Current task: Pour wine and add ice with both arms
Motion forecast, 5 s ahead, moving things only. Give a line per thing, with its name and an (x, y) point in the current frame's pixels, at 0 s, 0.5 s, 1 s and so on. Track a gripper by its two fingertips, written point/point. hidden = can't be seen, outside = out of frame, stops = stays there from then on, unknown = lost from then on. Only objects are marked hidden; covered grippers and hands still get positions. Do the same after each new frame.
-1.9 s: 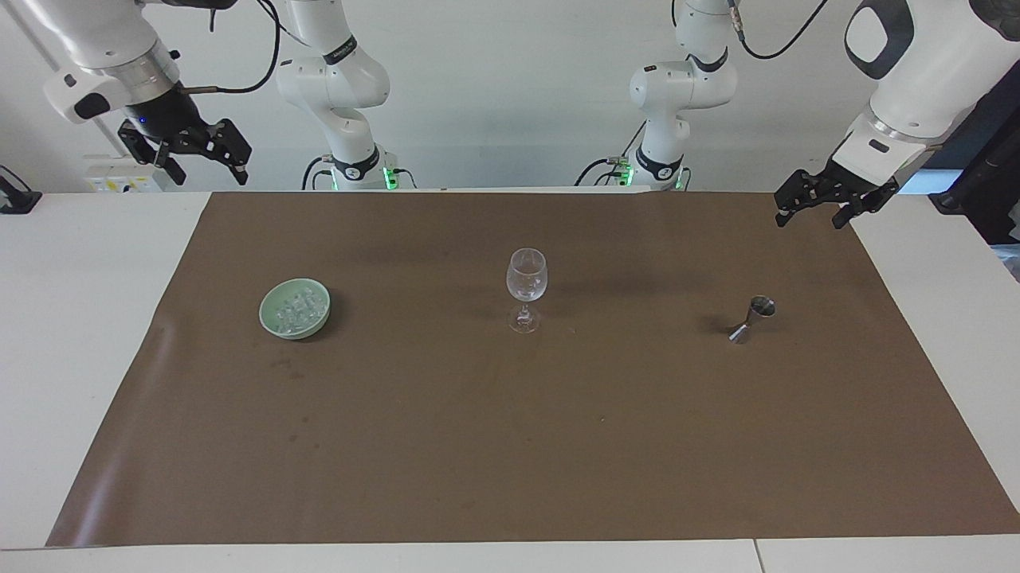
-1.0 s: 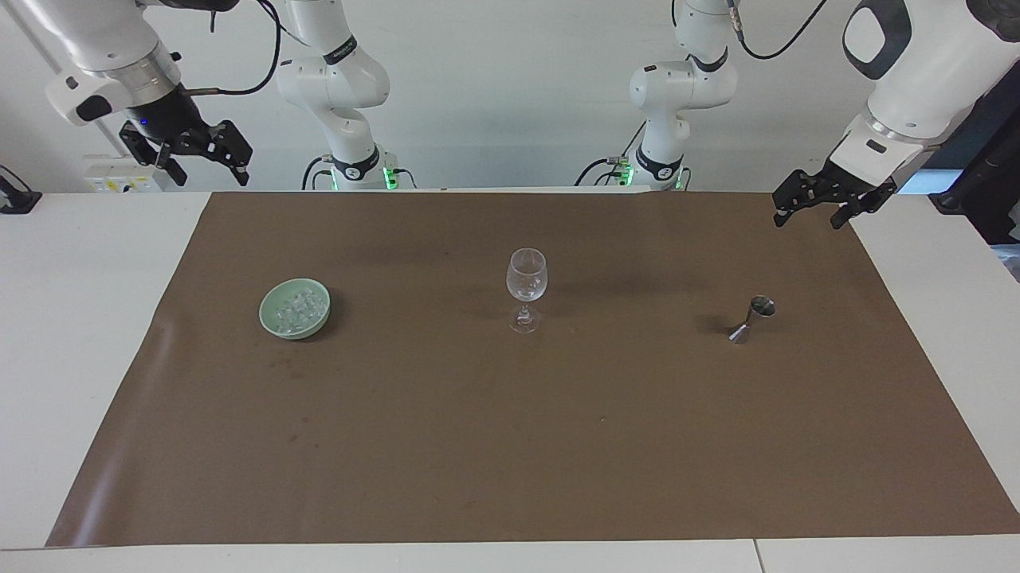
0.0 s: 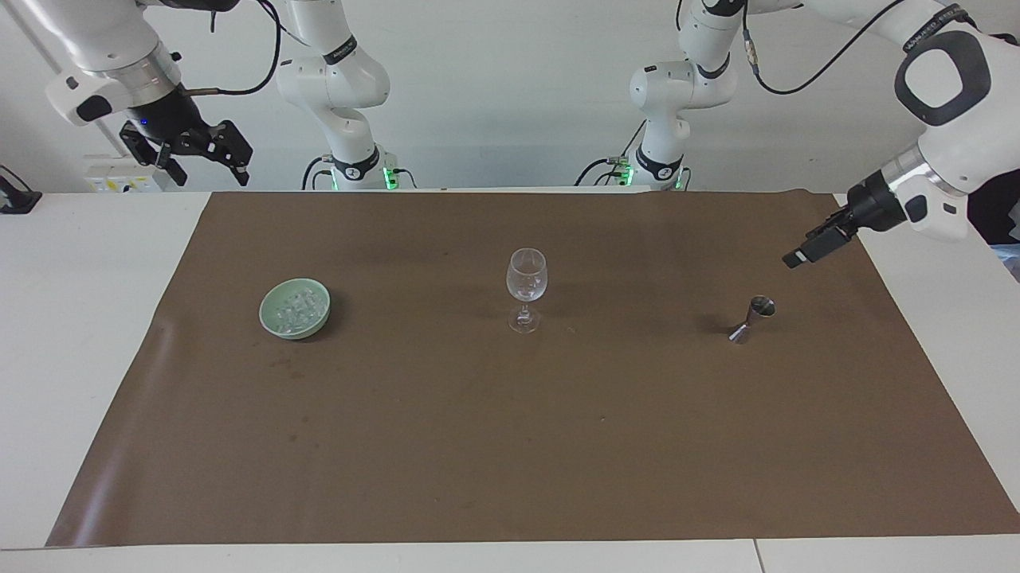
metal jigger: (752, 320) (752, 320) (752, 320) (752, 320) (752, 320) (752, 320) (752, 320) (752, 320) (752, 320) (752, 319) (750, 299)
robot's left gripper: (789, 262)/(810, 240) (821, 316)/(819, 279) (813, 350)/(802, 311) (799, 356)/(780, 318) (789, 353)/(769, 315) (775, 353)/(753, 316) (773, 349)/(750, 313) (762, 343)/(739, 308) (757, 340)/(737, 310) (747, 331)/(741, 322) (755, 315)/(748, 306)

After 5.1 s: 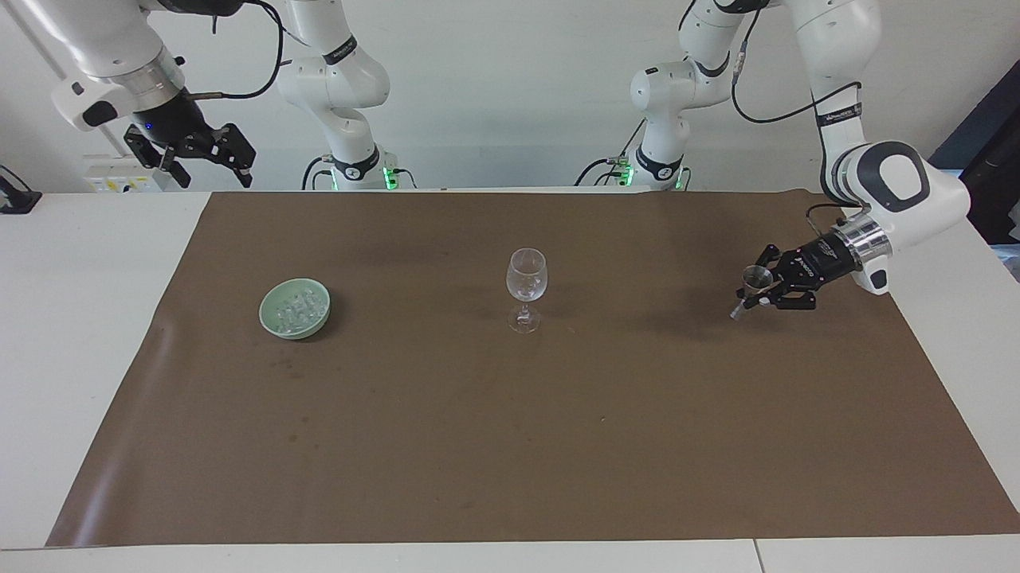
metal jigger: (749, 293) (666, 259) (599, 256) (575, 255) (569, 261) (569, 256) (569, 250) (572, 250) (571, 250) (566, 249) (584, 265)
robot's left gripper: (745, 306)/(739, 297) (661, 271)/(658, 261) (599, 268)/(597, 258) (569, 266)/(567, 257) (572, 273)/(570, 264) (567, 268)/(567, 259) (570, 260)/(570, 252) (574, 260)/(575, 253) (575, 260)/(577, 254) (565, 257)/(566, 250) (586, 277)/(584, 269)
robot's right gripper: (188, 183)/(246, 183) (225, 229)/(278, 224) (247, 259)/(296, 247) (268, 297)/(304, 285) (275, 309)/(304, 299) (281, 306)/(305, 298) (283, 306)/(305, 298) stops

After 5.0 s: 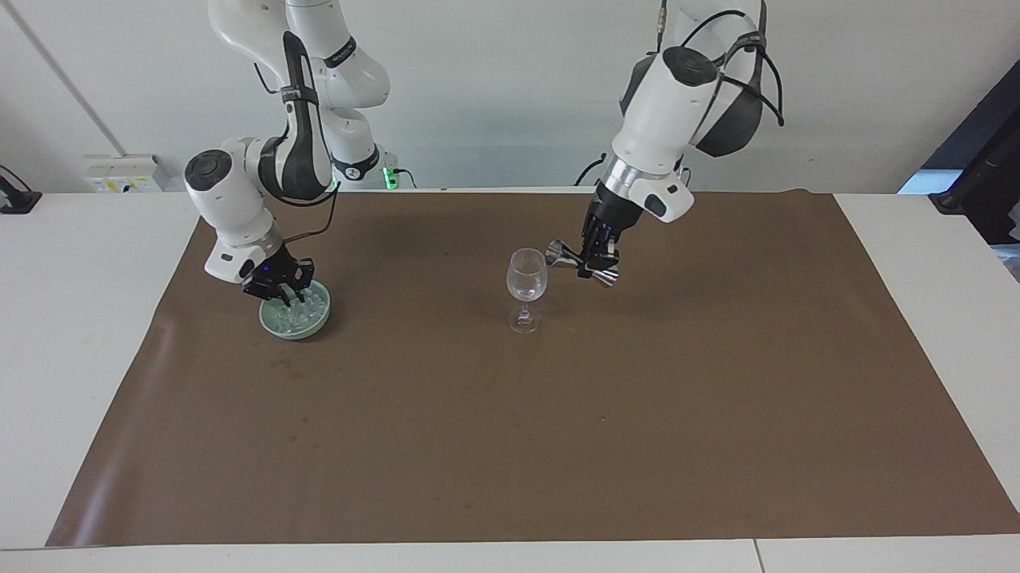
metal jigger: (582, 264) (640, 284) (729, 306) (770, 328) (763, 329) stops
clear ice cube: (295, 302) (284, 292) (354, 247) (480, 221) (512, 241) (528, 256) (528, 279) stops
robot's left gripper: (583, 276)/(582, 268) (641, 299)/(637, 290) (729, 321)/(722, 312) (768, 342)/(760, 333) (763, 345)/(755, 337) (760, 340)/(752, 332) (780, 337)/(752, 306) (813, 332)/(797, 300) (821, 311)/(828, 289) (802, 285)/(836, 272) (792, 258)/(841, 254)
robot's right gripper: (290, 304)/(301, 301) (274, 296)/(286, 292) (334, 248)/(348, 246) (468, 216)/(482, 215) (520, 240)/(533, 239) (521, 251)/(534, 250) (517, 253)/(535, 251) (484, 243)/(536, 239) (363, 231)/(420, 236) (251, 208)/(311, 218) (172, 174)/(230, 177)

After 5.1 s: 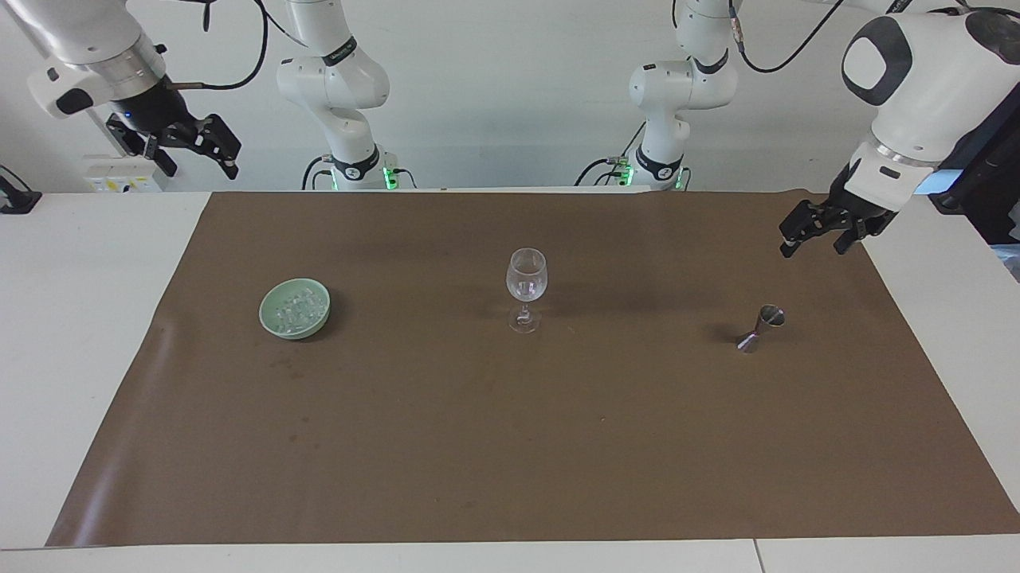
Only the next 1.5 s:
robot's left gripper: (788, 251)/(838, 248) (781, 226)/(832, 224) stops

